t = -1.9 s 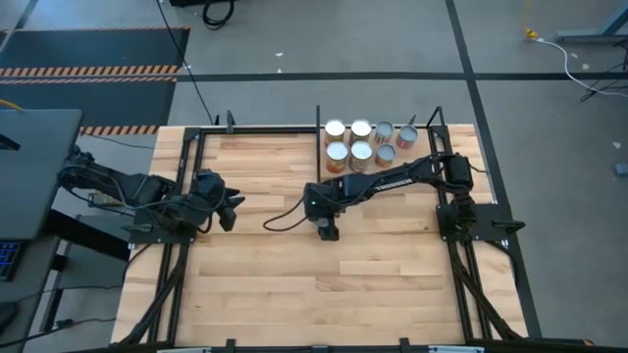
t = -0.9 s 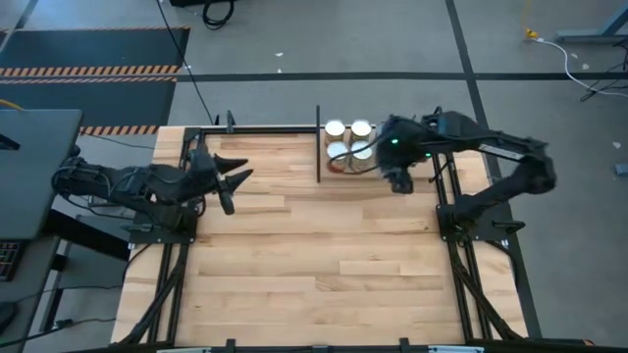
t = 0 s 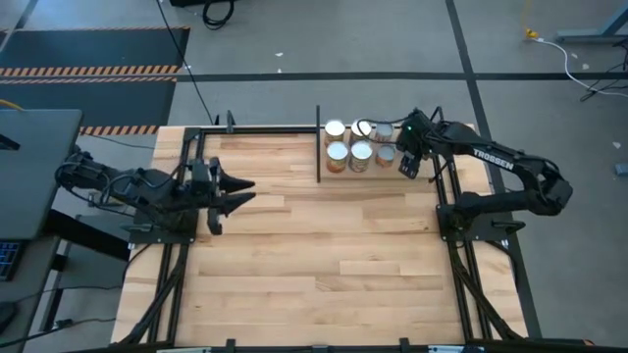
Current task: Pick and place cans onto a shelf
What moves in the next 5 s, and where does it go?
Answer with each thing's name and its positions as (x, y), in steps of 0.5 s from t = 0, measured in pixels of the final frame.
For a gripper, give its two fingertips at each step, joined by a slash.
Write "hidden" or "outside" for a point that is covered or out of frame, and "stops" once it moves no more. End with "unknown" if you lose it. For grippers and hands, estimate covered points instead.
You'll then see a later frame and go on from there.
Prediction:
robot's left gripper: (255, 184)/(255, 193) (252, 190)/(253, 197) (253, 197)/(252, 202) (253, 201)/(252, 206) (253, 199)/(252, 204) (252, 197)/(251, 202) (251, 195)/(251, 200) (251, 192)/(250, 198) (250, 189)/(250, 195) (237, 182)/(237, 183) (236, 183)/(235, 184)
robot's right gripper: (404, 161)/(413, 146) (399, 158)/(409, 143) (405, 161)/(415, 146) (405, 150)/(417, 137) (407, 153)/(409, 152) (411, 156)/(412, 156) (413, 155)/(413, 155) (416, 161)/(416, 161) (410, 152)/(410, 152) (390, 144)/(390, 144) (394, 181)/(394, 179)

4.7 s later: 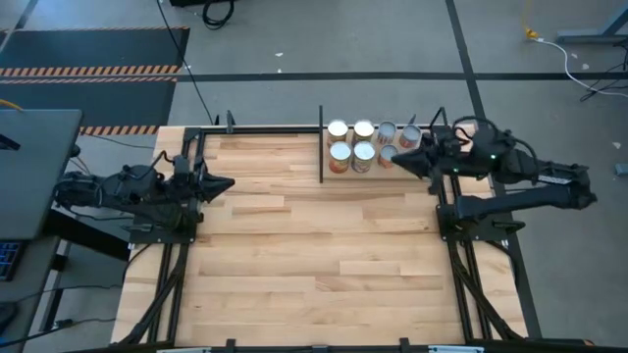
robot's left gripper: (235, 182)/(235, 183) (235, 185)/(235, 186) (235, 194)/(235, 196) (231, 200)/(231, 201) (223, 197)/(223, 198) (225, 199)/(225, 201) (203, 192)/(203, 194) (211, 204)/(210, 205) (223, 205)/(222, 207) (225, 206)/(225, 208) (236, 216)/(235, 218)
robot's right gripper: (390, 157)/(390, 157) (393, 186)/(392, 184) (404, 201)/(402, 199) (404, 192)/(402, 190) (404, 197)/(402, 195) (404, 193)/(402, 190) (416, 191)/(414, 189) (421, 178)/(420, 176) (395, 180)/(395, 179) (401, 175)/(401, 174) (391, 189)/(391, 187)

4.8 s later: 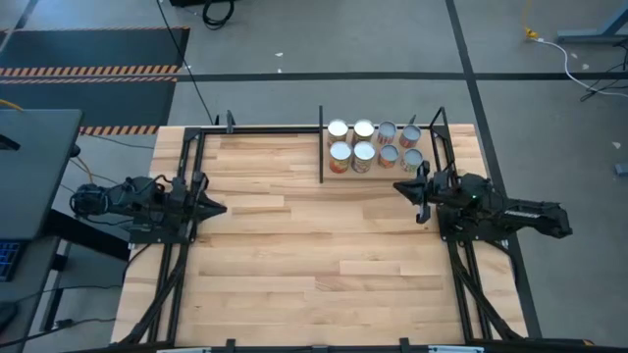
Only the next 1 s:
robot's left gripper: (227, 209)/(226, 210) (242, 226)/(242, 228) (242, 225)/(242, 226)

